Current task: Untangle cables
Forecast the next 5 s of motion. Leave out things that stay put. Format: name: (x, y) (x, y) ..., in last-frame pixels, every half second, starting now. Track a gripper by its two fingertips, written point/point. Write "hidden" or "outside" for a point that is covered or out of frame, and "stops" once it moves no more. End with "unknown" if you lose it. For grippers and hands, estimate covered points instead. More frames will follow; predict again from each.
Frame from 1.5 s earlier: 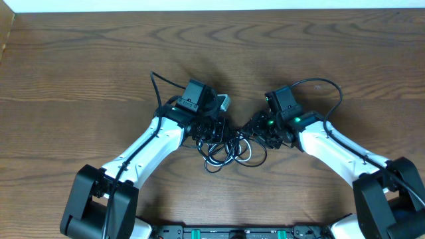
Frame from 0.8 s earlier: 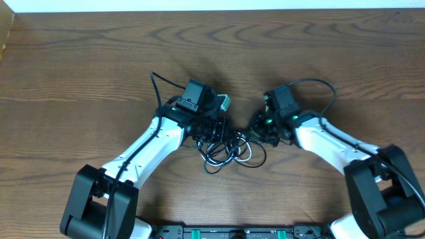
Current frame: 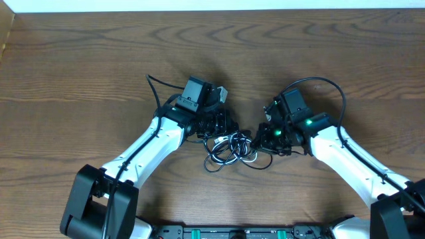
robot's left gripper: (236, 128)/(237, 128) (244, 135)/(244, 135) (239, 145)/(240, 145) (225, 143)/(226, 142) (223, 142)/(224, 142) (223, 142)/(224, 142) (222, 142)/(224, 141) (222, 142)/(224, 141) (222, 141)/(224, 141) (222, 141)/(224, 141) (218, 138)/(228, 138)
robot's right gripper: (252, 146)/(252, 146) (257, 135)/(257, 135) (265, 132)/(265, 132) (262, 141)/(262, 141) (258, 139)/(258, 139) (251, 138)/(251, 138) (251, 134)/(251, 134) (247, 136)/(247, 136) (246, 137)/(246, 137) (239, 130)/(249, 132) (247, 137)/(248, 137)

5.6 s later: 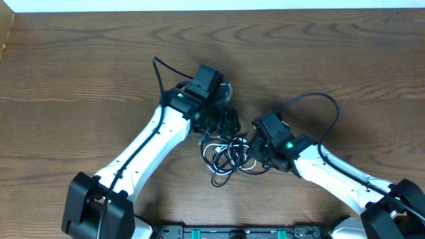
black cable: (230, 158) (230, 159) (230, 160) (230, 160) (230, 160) (230, 160) (230, 160) (230, 161) (237, 148) (243, 134) (239, 127)
white cable: (228, 156) (226, 157) (227, 157) (227, 157) (227, 157) (227, 157) (227, 158) (228, 158) (235, 147) (241, 135) (238, 129)
robot's left gripper: (224, 129)/(240, 129) (221, 133)/(238, 133) (224, 134)/(239, 135) (235, 142)/(250, 146) (237, 136)/(247, 139) (234, 139)/(243, 142) (236, 138)/(242, 140) (238, 141)/(239, 141) (244, 126)/(245, 126) (249, 118)/(250, 118) (257, 110)/(259, 111)
robot's right gripper: (254, 152)/(254, 152) (244, 153)/(251, 158) (267, 141)/(279, 151) (275, 144)/(290, 155) (276, 146)/(291, 156) (276, 146)/(290, 155) (276, 146)/(290, 155) (278, 146)/(289, 153) (260, 125)/(267, 129) (253, 124)/(259, 128) (259, 124)/(266, 128)

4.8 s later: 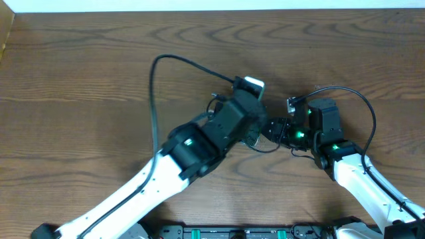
black cable: (240, 125) (238, 130) (235, 135) (236, 139) (252, 137) (241, 150) (237, 144) (248, 119) (241, 122) (238, 122) (234, 121)
white cable: (238, 126) (238, 133) (239, 140) (242, 146) (254, 144) (237, 153) (234, 149) (242, 129) stops
robot's left gripper: (252, 110)/(254, 110) (256, 119)/(257, 120) (252, 145)/(252, 146) (222, 106)/(223, 106) (248, 119)/(249, 119) (257, 122)/(258, 123) (260, 113)/(261, 113) (258, 81)/(259, 82) (238, 84)/(239, 84) (225, 77)/(226, 77) (219, 75)/(219, 73)
robot's right gripper: (257, 126)/(264, 130) (259, 118)/(272, 121) (272, 110)/(282, 105) (273, 124)/(288, 128) (273, 122)/(288, 117) (257, 145)/(267, 135) (250, 152)/(259, 138) (267, 137)/(267, 137) (276, 130)/(280, 129) (256, 122)/(264, 121) (255, 122)/(262, 124)

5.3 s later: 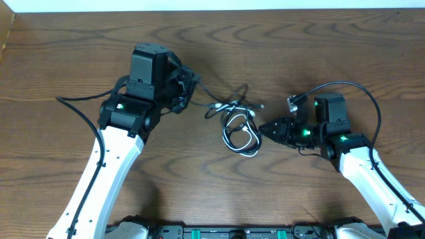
black cable: (231, 118) (222, 118) (206, 121) (196, 131) (191, 141) (193, 140) (204, 135) (212, 132) (218, 131) stops
white cable: (239, 127) (234, 124) (225, 124) (220, 132) (244, 133) (248, 130) (251, 129) stops
robot's left gripper: (196, 78)/(197, 76) (166, 100)/(167, 99) (140, 113)/(141, 112) (116, 128)/(117, 127) (71, 152)/(71, 151) (55, 167)/(55, 166) (90, 139)/(96, 121) (148, 124)/(170, 110) (188, 127)/(214, 123) (185, 126)/(212, 121) (184, 125)/(211, 121)
robot's right gripper: (259, 129)/(266, 132) (270, 128)/(273, 129) (244, 130)/(245, 130) (243, 140)/(243, 140) (272, 131)/(272, 131) (281, 129)/(281, 129) (281, 129)/(281, 129) (274, 129)/(275, 130) (276, 116)/(287, 120) (275, 125)/(285, 127) (272, 129)/(281, 130)

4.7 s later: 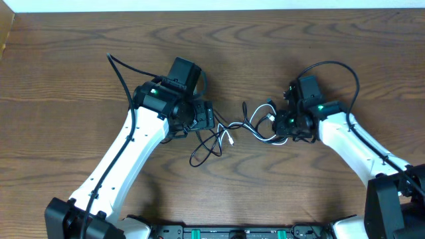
black cable: (220, 131) (220, 131) (226, 129) (232, 127) (233, 126) (227, 127) (220, 127) stops
white cable: (254, 128) (254, 128) (261, 121) (268, 114) (269, 112) (261, 119) (254, 126) (251, 126) (248, 126) stops
robot's right gripper: (273, 127)/(283, 128) (272, 130)/(281, 132) (266, 124)/(266, 124) (277, 90)/(277, 90) (285, 74)/(285, 74) (267, 106)/(267, 106) (280, 125)/(280, 125) (267, 132)/(267, 132) (248, 146)/(248, 146) (238, 154)/(251, 149) (251, 142)/(265, 140)

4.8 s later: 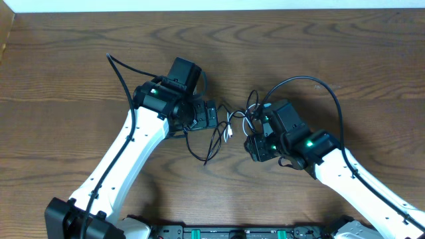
black cable: (219, 127) (220, 127) (219, 126) (218, 123) (222, 117) (224, 112) (224, 110) (222, 108) (218, 111) (217, 118) (216, 119)
white cable: (247, 123) (249, 124) (249, 124) (247, 121) (247, 113) (248, 107) (252, 104) (254, 101) (255, 103) (257, 109) (255, 111)
robot's left gripper: (181, 126)/(214, 120) (181, 126)/(214, 120) (181, 126)/(214, 120) (181, 126)/(214, 120) (181, 126)/(214, 120) (183, 122)/(216, 116) (209, 118)/(234, 103) (242, 124)/(253, 101) (252, 114)/(258, 98) (251, 103)/(251, 102) (246, 91)/(247, 91)
robot's right gripper: (245, 145)/(262, 140) (260, 137)/(270, 137) (257, 127)/(269, 126) (254, 132)/(257, 131) (255, 116)/(255, 116) (257, 107)/(257, 107) (265, 100)/(265, 100) (262, 96)/(262, 96) (262, 96)/(262, 96) (262, 97)/(262, 97) (268, 103)/(268, 103)

